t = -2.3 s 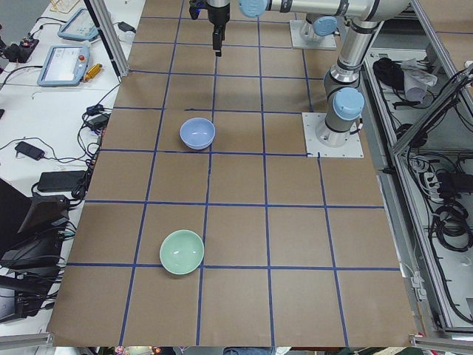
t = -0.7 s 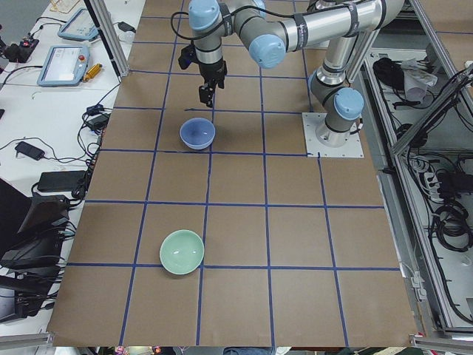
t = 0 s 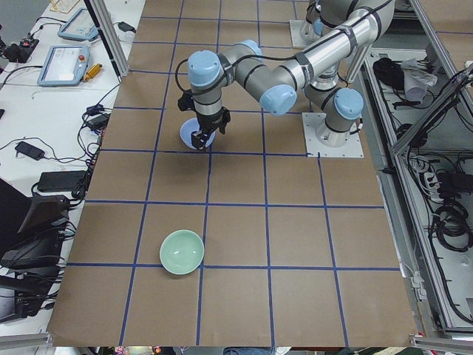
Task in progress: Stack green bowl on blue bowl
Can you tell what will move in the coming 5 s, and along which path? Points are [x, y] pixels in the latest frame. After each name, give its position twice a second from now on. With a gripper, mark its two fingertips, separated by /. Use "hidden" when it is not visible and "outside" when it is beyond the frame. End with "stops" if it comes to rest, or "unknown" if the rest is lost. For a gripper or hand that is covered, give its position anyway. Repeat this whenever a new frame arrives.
green bowl: [182, 252] [182, 252] [182, 252] [182, 252] [182, 252] [182, 252] [183, 252] [185, 253] [186, 254] [185, 250] [182, 239]
robot's left gripper: [202, 163]/[221, 148] [211, 207]/[232, 193] [203, 232]/[227, 223] [194, 243]/[218, 237] [196, 250]/[219, 244] [196, 253]/[219, 246] [197, 253]/[217, 247] [204, 252]/[210, 250] [206, 251]/[208, 250] [206, 250]/[207, 250] [204, 247]/[205, 246]

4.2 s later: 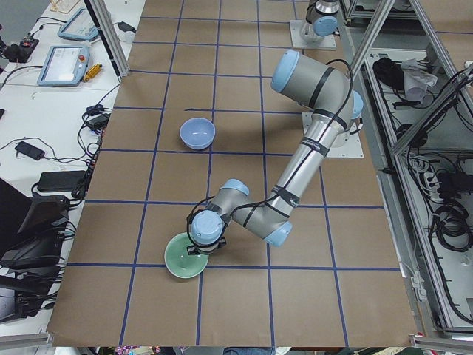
green bowl: [186, 255] [183, 245] [180, 234] [178, 193] [175, 145] [186, 127] [195, 117] [194, 120] [197, 131] stops
robot's left gripper: [206, 251]/[207, 250] [205, 250]/[207, 249] [202, 236]/[203, 236] [194, 191]/[195, 191] [196, 144]/[197, 144] [211, 123]/[212, 123] [213, 120]/[214, 120] [212, 122]/[213, 122] [206, 122]/[219, 123] [199, 113]/[221, 112] [196, 84]/[217, 78]

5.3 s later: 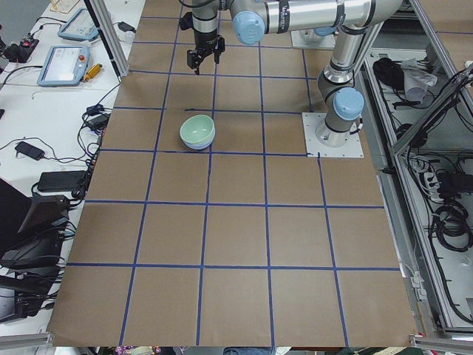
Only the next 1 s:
robot's left gripper: [198, 74]/[216, 64] [213, 66]/[222, 51] [225, 62]/[228, 47]

